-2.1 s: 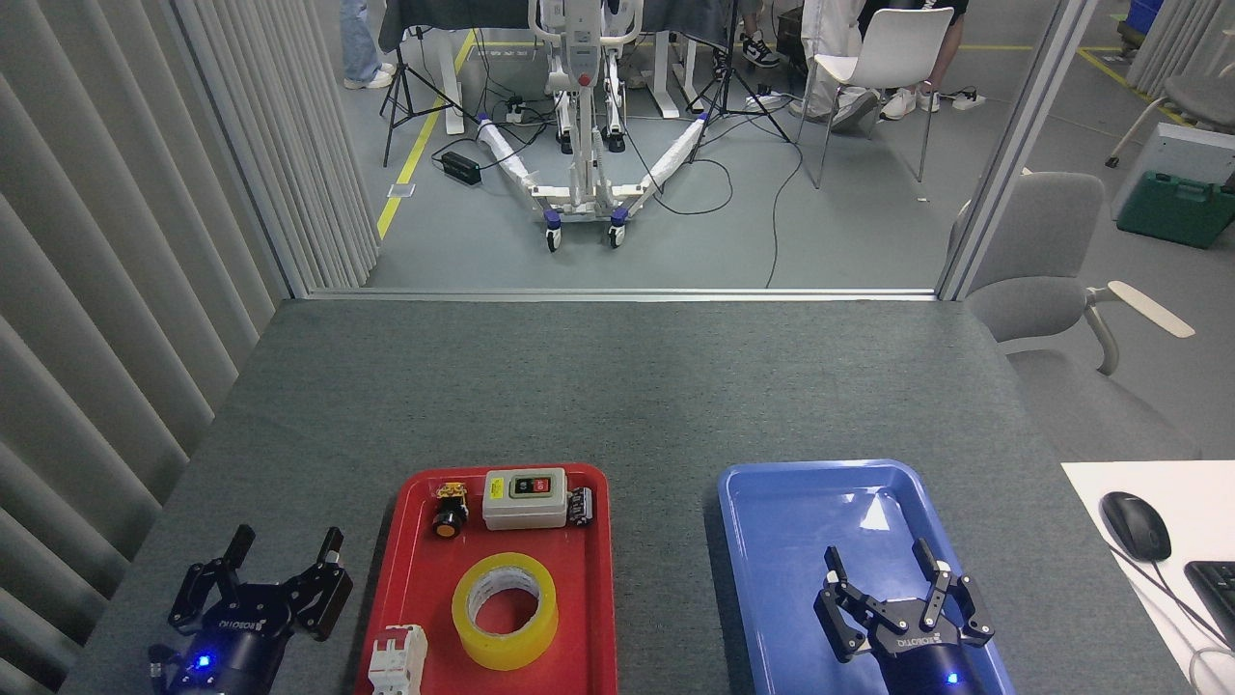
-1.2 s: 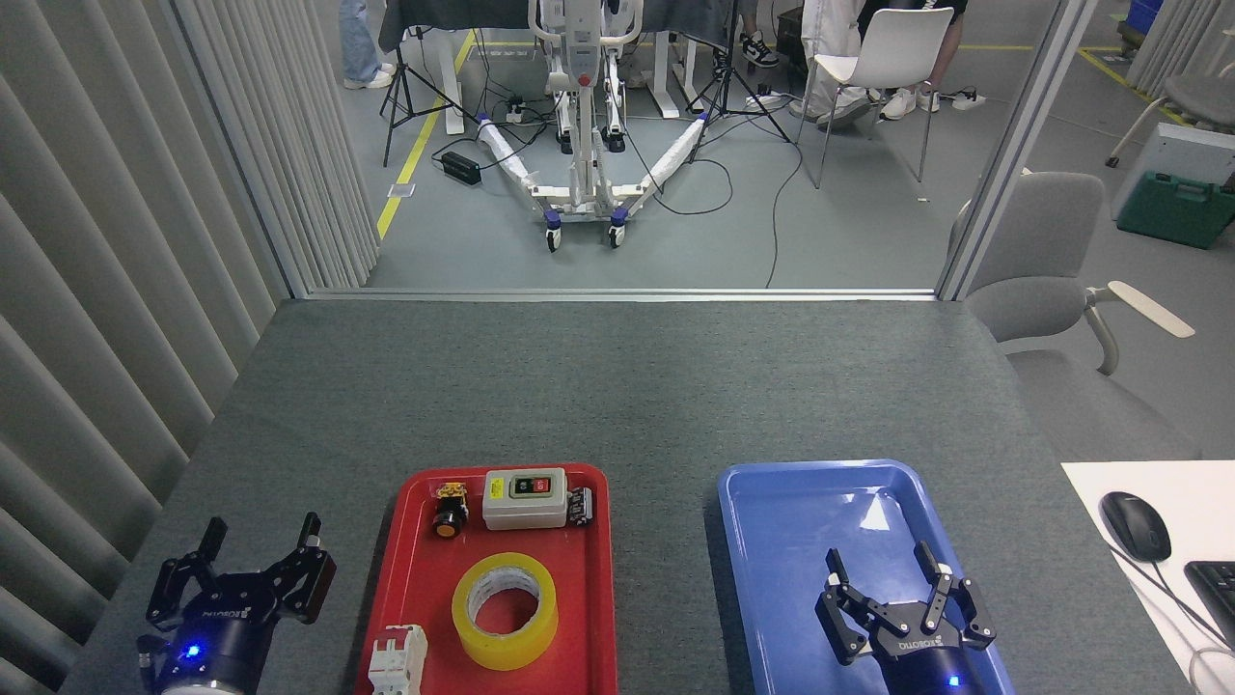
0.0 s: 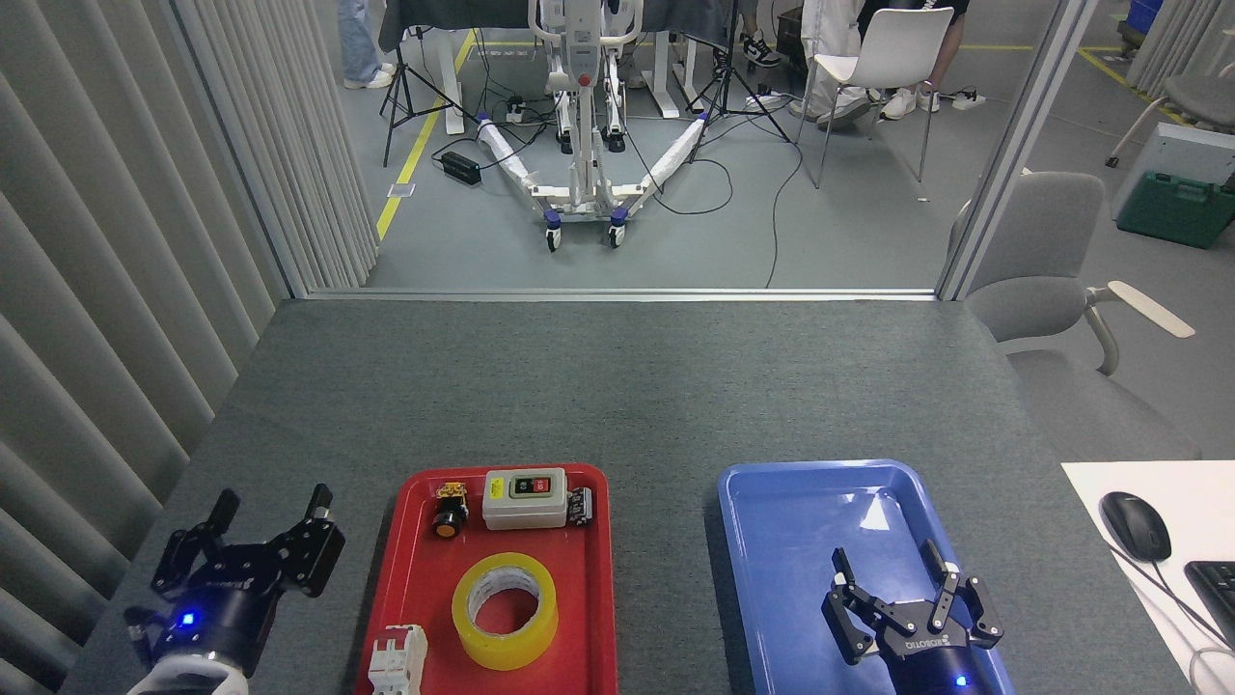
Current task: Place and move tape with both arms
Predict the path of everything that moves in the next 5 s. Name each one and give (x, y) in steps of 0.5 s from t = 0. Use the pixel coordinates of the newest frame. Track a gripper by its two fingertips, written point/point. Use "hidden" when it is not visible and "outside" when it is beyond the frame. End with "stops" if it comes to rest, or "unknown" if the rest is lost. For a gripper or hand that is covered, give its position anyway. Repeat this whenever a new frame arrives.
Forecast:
yellow tape roll: (506, 610) (506, 610) (506, 610) (506, 610) (508, 606) (543, 578) (647, 569) (721, 589) (727, 592) (736, 603) (758, 646)
robot's left gripper: (247, 485)/(331, 482) (384, 505)/(454, 535) (447, 513)/(506, 554) (447, 555)/(507, 591) (470, 592)/(470, 592) (529, 541)/(529, 541) (686, 576)/(686, 576) (712, 571)/(712, 571) (716, 573)/(716, 573) (725, 581)/(725, 581) (747, 622)/(747, 622)
robot's right gripper: (919, 543)/(838, 552) (926, 543)/(845, 553) (926, 542)/(845, 552) (926, 542)/(844, 552) (923, 543)/(842, 553) (922, 542)/(841, 552) (894, 546)/(818, 573) (934, 593)/(875, 659) (859, 614)/outside (769, 648)/outside (740, 647)/outside

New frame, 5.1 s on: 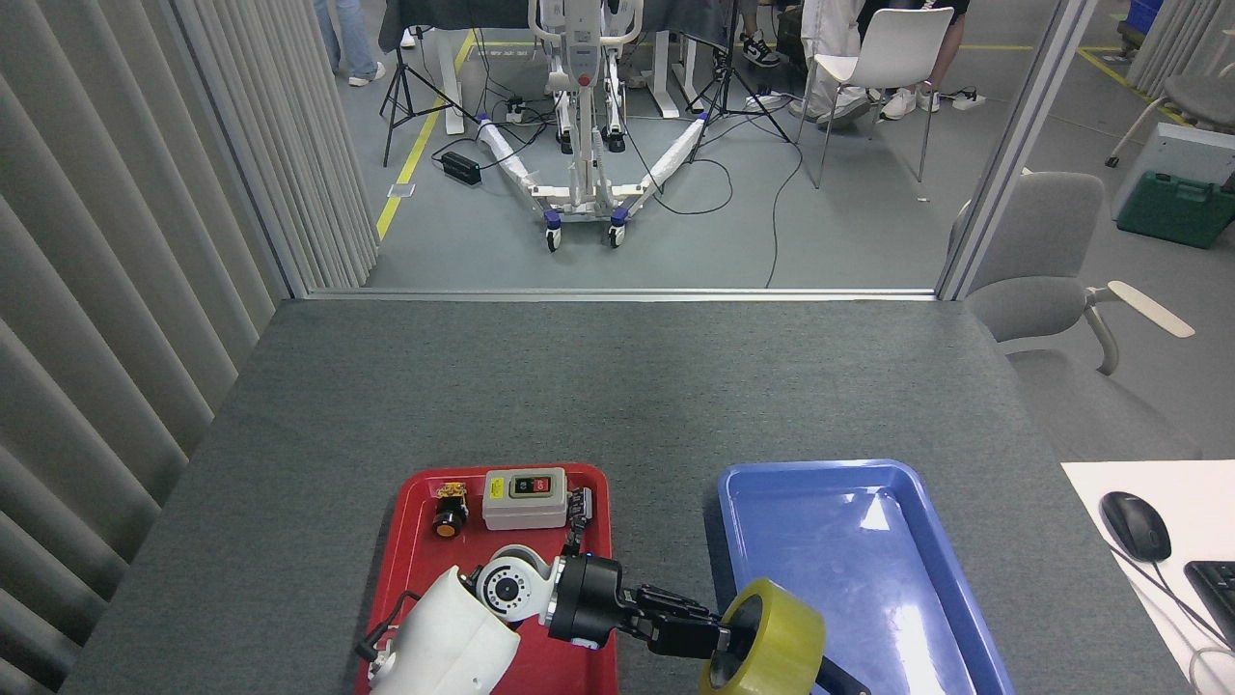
yellow tape roll: (762, 654) (764, 659) (818, 603) (891, 530) (916, 605) (898, 611) (863, 631) stops
robot's left gripper: (751, 633)/(751, 633) (720, 592)/(740, 617) (588, 497)/(611, 503) (341, 523)/(418, 536) (309, 551)/(392, 554) (306, 542)/(389, 545) (304, 537)/(387, 540) (288, 529)/(373, 533) (277, 526)/(363, 528) (280, 528)/(364, 527) (268, 521)/(352, 519)
robot's right gripper: (720, 658)/outside (696, 693)/(696, 693) (765, 648)/(765, 648) (841, 547)/(836, 551) (874, 640)/(874, 640) (904, 608)/(855, 648) (893, 579)/(840, 617) (940, 507)/(867, 526) (949, 514)/(869, 527) (953, 540)/(870, 548) (951, 545)/(869, 550)

